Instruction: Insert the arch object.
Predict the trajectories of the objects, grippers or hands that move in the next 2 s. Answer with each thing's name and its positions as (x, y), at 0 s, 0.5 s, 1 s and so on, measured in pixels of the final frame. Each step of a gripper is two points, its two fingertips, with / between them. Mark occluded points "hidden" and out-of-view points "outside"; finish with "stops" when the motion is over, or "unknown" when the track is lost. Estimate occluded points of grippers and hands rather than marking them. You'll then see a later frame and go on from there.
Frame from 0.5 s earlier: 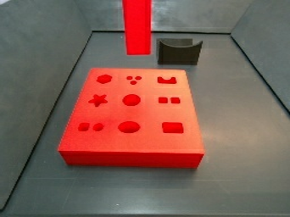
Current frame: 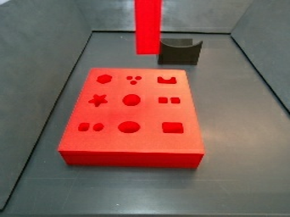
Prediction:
red arch peg: (148, 26) (166, 35) (173, 34) (170, 39) (168, 43)
robot gripper: outside (155, 8)/(183, 8) (161, 10)/(189, 9) (159, 19)/(186, 18) (157, 28)/(184, 28)

